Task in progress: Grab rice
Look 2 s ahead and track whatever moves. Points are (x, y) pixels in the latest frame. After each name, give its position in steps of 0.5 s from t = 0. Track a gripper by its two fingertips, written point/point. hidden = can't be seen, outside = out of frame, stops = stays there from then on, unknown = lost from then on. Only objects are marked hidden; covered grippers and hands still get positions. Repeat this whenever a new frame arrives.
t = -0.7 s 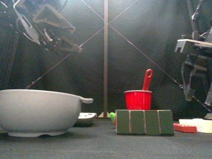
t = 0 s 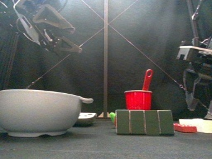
right gripper: (192, 111)/(190, 108) (190, 114)/(187, 111) (191, 119)/(188, 116) (195, 125)/(192, 122) (195, 125)/(192, 121)

